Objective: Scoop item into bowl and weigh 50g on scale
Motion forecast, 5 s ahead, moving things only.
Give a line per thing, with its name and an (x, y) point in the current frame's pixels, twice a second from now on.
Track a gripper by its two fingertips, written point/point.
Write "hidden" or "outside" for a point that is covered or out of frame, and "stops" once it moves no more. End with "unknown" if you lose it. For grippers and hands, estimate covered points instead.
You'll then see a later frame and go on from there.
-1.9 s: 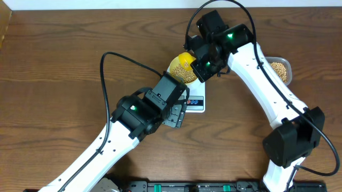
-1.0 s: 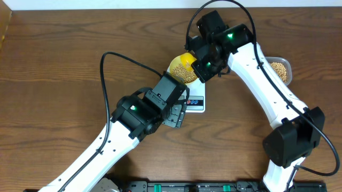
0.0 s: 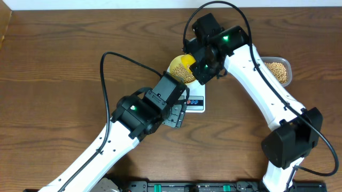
yellow measuring scoop: (190, 63) (191, 62) (190, 63) (190, 63) (190, 62) (190, 61) (192, 60) (201, 56) (197, 59) (187, 64) (195, 60)
robot's right gripper: (200, 76)/(200, 76) (201, 75)/(201, 75) (200, 76)/(200, 76) (200, 76)/(200, 76) (198, 77)/(198, 77) (200, 73)/(200, 73) (200, 73)/(200, 73) (211, 66)/(211, 66) (218, 69)/(218, 69) (198, 73)/(198, 73) (198, 70)/(198, 70)

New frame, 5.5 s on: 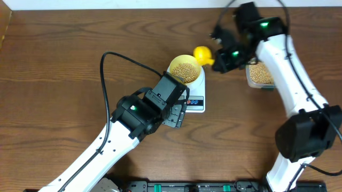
yellow measuring scoop: (204, 57) (271, 50) (282, 56) (281, 67) (267, 67) (237, 66) (203, 65) (190, 64) stops
robot's right gripper: (217, 67)/(217, 67) (278, 64)/(278, 64) (283, 71)/(283, 71) (281, 82)/(281, 82) (268, 78)/(268, 78) (218, 84)/(218, 84) (202, 80)/(202, 80) (203, 75)/(203, 75) (200, 77)/(200, 77) stops

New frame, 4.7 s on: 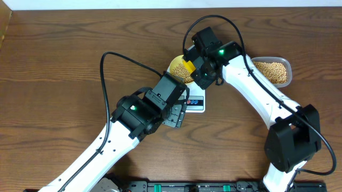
yellow measuring scoop: (190, 66) (190, 67) (188, 72) (186, 73) (185, 74) (185, 74) (188, 71) (188, 67) (187, 62) stops
robot's right gripper: (201, 78)/(201, 78) (200, 80)/(200, 80) (197, 84)/(197, 84) (197, 85)/(197, 85) (195, 87)/(195, 87) (194, 87)/(194, 87) (197, 84)/(197, 84) (197, 82)/(197, 82) (195, 74)/(195, 74) stops

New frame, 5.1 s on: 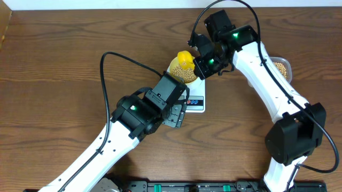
yellow measuring scoop: (187, 60) (189, 61) (201, 52) (244, 54) (269, 55) (279, 63) (279, 66) (277, 67) (276, 68) (272, 72) (271, 74)
robot's right gripper: (196, 73)/(196, 73) (198, 73)/(198, 73) (211, 65)/(211, 65) (254, 69)/(254, 69) (273, 70)/(273, 70) (282, 79)/(282, 79) (280, 83)/(280, 83) (275, 82)/(275, 82) (276, 81)/(276, 81) (271, 86)/(271, 86) (268, 88)/(270, 88)

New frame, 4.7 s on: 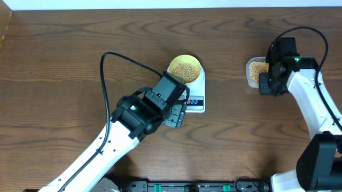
yellow measuring scoop: (271, 73) (270, 74) (267, 75) (264, 76) stops
robot's right gripper: (269, 89)/(269, 89) (261, 88)/(277, 88) (252, 88)/(279, 88) (253, 87)/(283, 85) (271, 121)/(307, 120) (285, 129)/(311, 142) (281, 110)/(302, 123) (265, 116)/(294, 122) stops

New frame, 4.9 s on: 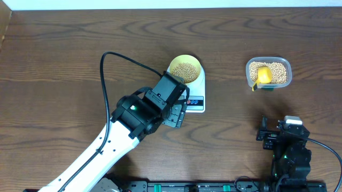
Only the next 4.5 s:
robot's left gripper: (163, 100)/(183, 108) (163, 101)/(183, 108) (105, 78)/(131, 77) (85, 96)/(111, 94) (96, 102)/(119, 100) (97, 108)/(120, 107) (100, 109)/(122, 108) stops

